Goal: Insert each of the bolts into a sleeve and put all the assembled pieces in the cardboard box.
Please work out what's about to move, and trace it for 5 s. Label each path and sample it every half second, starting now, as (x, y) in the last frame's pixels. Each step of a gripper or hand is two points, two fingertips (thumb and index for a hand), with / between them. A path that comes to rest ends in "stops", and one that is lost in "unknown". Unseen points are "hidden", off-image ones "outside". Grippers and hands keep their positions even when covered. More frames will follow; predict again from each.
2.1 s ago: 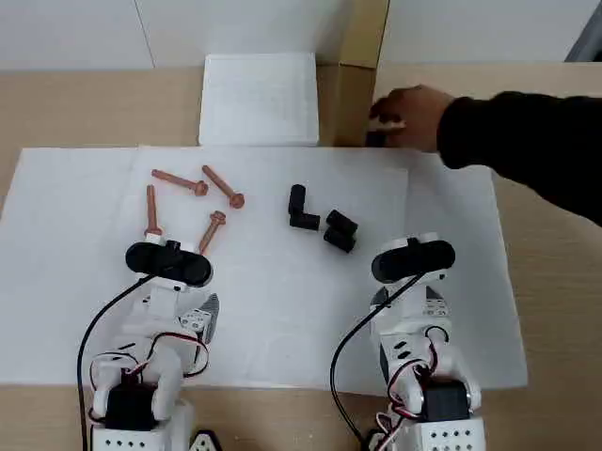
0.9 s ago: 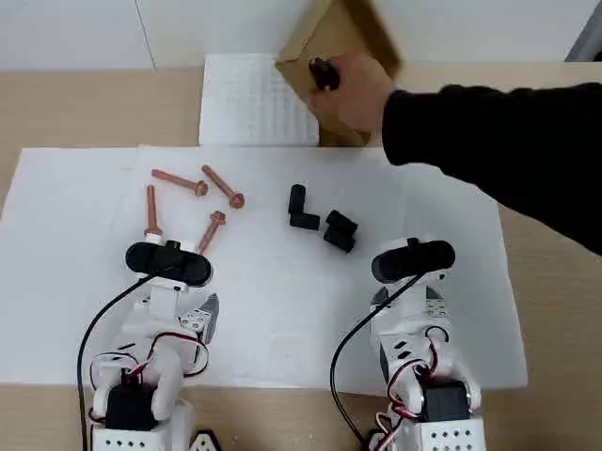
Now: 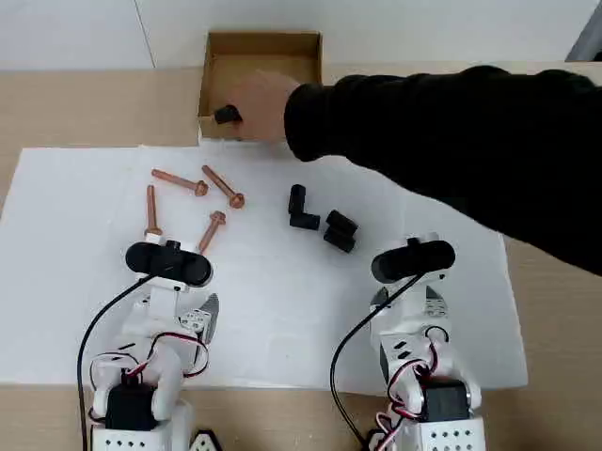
black sleeve: (228, 115) (255, 86) hidden hidden hidden hidden hidden hidden hidden hidden hidden
left gripper: (203, 293)/(215, 294) (203, 293)/(215, 294) (203, 293)/(215, 294) (203, 293)/(215, 294) (203, 293)/(215, 294) (203, 293)/(215, 294) (203, 293)/(215, 294) (204, 293)/(216, 294) (205, 293)/(217, 294) (185, 275)/(198, 276) (150, 246)/(165, 246)
right gripper: (384, 287)/(395, 285) (384, 287)/(395, 285) (384, 287)/(395, 285) (384, 287)/(395, 285) (384, 287)/(395, 285) (384, 287)/(395, 285) (384, 287)/(395, 285) (384, 287)/(395, 285) (384, 287)/(395, 285) (407, 274)/(418, 273) (445, 254)/(457, 253)
human hand: (234, 133)/(229, 100) (250, 101)/(243, 84) outside outside outside outside outside outside outside outside outside

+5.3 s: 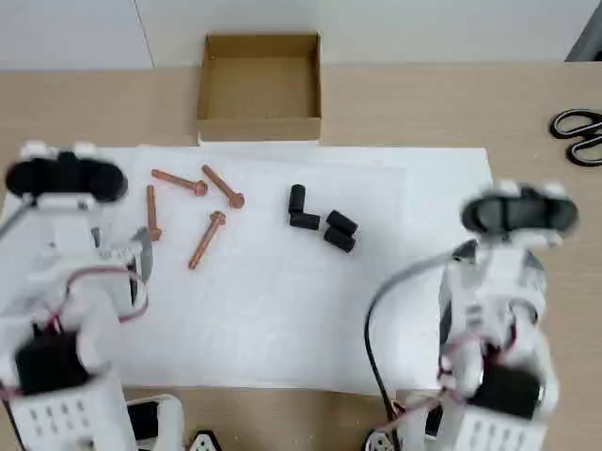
black sleeve: (341, 223) (341, 223) (341, 223) (342, 224) (349, 225) (360, 225) (377, 225) (381, 225) (379, 225) (385, 225) (393, 224)
black sleeve: (339, 239) (339, 239) (339, 239) (339, 239) (337, 242) (333, 248) stops
left gripper: (130, 228)/(146, 228) (122, 209)/(137, 208) (125, 223)/(142, 222) (125, 223)/(142, 222) (126, 224)/(143, 223) (127, 225)/(144, 225) (128, 227)/(145, 227) (128, 227)/(145, 227) (128, 227)/(145, 227) (130, 226)/(151, 227) (132, 223)/(159, 226)
right gripper: (468, 241)/(481, 241) (386, 216)/(403, 208) (335, 228)/(356, 210) (334, 230)/(352, 214) (340, 230)/(357, 216) (351, 229)/(367, 217) (368, 229)/(384, 218) (373, 228)/(388, 218) (370, 228)/(386, 218) (376, 228)/(392, 217) (384, 227)/(400, 217)

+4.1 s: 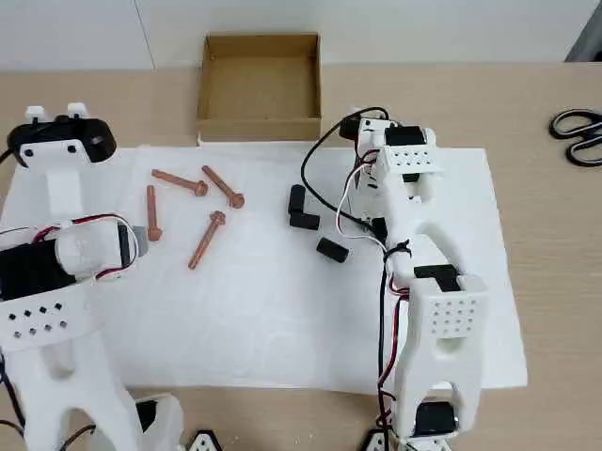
black sleeve: (378, 225) (386, 225) (394, 224) (401, 224) (401, 224) (401, 224) (401, 224) (401, 224) (406, 208) (405, 213) (377, 233)
copper-colored bolt: (207, 239) (207, 239) (207, 239) (207, 239) (206, 239) (206, 239) (209, 239) (215, 239) (203, 216) (174, 198) (179, 200)
left gripper: (128, 227)/(145, 227) (130, 225)/(153, 227) (132, 223)/(160, 226) (143, 221)/(175, 226) (174, 223)/(205, 233) (190, 228)/(218, 239) (206, 228)/(229, 238) (214, 229)/(229, 237) (201, 203)/(215, 209) (165, 181)/(186, 185) (163, 180)/(188, 181)
right gripper: (370, 228)/(386, 218) (378, 228)/(394, 217) (386, 227)/(402, 217) (392, 226)/(408, 216) (392, 226)/(408, 216) (392, 226)/(408, 216) (392, 226)/(408, 216) (392, 226)/(408, 216) (396, 210)/(415, 201) (390, 213)/(415, 204) (361, 234)/(388, 223)

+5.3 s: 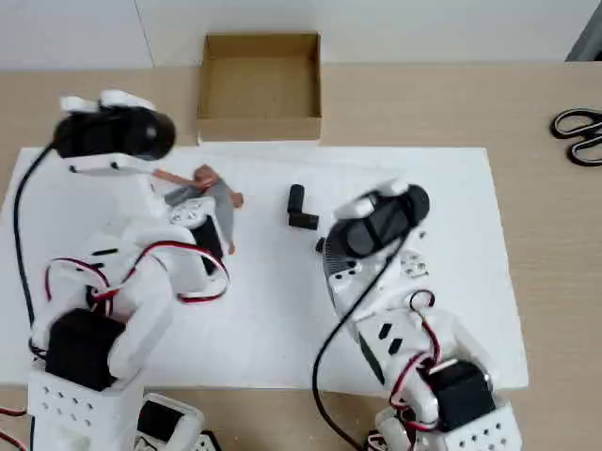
black sleeve: (342, 241) (319, 254) stops
copper-colored bolt: (216, 208) (262, 203) (303, 206) (307, 214) (309, 215) (308, 213) (306, 210) (303, 208) (303, 206) (305, 206) (311, 212)
left gripper: (198, 183)/(220, 181) (246, 180)/(270, 179) (290, 180)/(313, 179) (295, 189)/(319, 190) (299, 188)/(321, 190) (296, 186)/(319, 187) (293, 184)/(316, 184) (290, 182)/(313, 181) (289, 180)/(312, 178) (292, 180)/(315, 178) (298, 186)/(322, 185)
right gripper: (330, 241)/(354, 231) (305, 253)/(329, 244) (304, 260)/(328, 248) stops

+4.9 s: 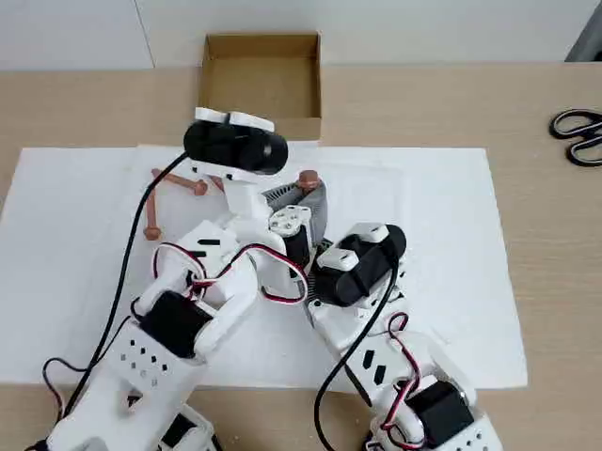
copper-colored bolt: (311, 210) (309, 216) (307, 222) (307, 226) (309, 227) (309, 227) (309, 232) (309, 237) (310, 242) (313, 249) (313, 254)
left gripper: (299, 184)/(323, 183) (296, 191)/(319, 191) (293, 198)/(316, 198) (293, 203)/(317, 204) (295, 205)/(318, 207) (297, 206)/(320, 208) (296, 212)/(319, 215) (294, 219)/(318, 222) (295, 226)/(318, 231) (299, 234)/(320, 241) (299, 237)/(319, 245)

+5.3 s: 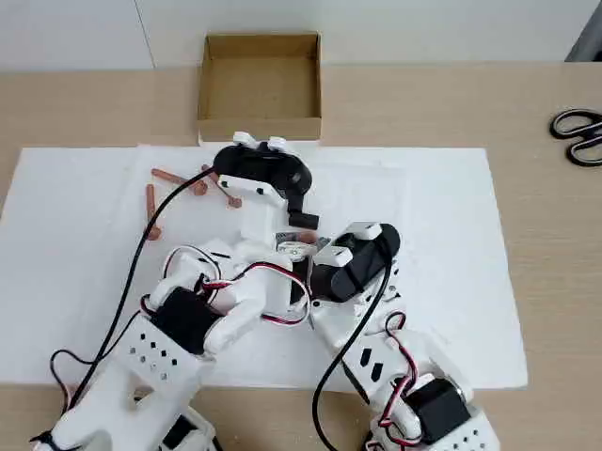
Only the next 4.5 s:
black sleeve: (317, 259) (317, 259) (318, 259) (317, 259) (315, 259) (347, 189) (316, 57) (291, 55) (287, 73) (287, 73)
left gripper: (298, 238)/(318, 247) (293, 236)/(329, 241) (285, 241)/(333, 257) (262, 219)/(332, 226) (184, 198)/(250, 192) (112, 223)/(174, 219) (112, 240)/(174, 245) stops
right gripper: (305, 264)/(327, 251) (305, 263)/(327, 251) (305, 263)/(328, 251) (301, 262)/(326, 250) (300, 259)/(325, 249) (333, 191)/(358, 181) (303, 55)/(326, 49) (280, 56)/(300, 51) (277, 74)/(297, 68) (277, 73)/(301, 67)

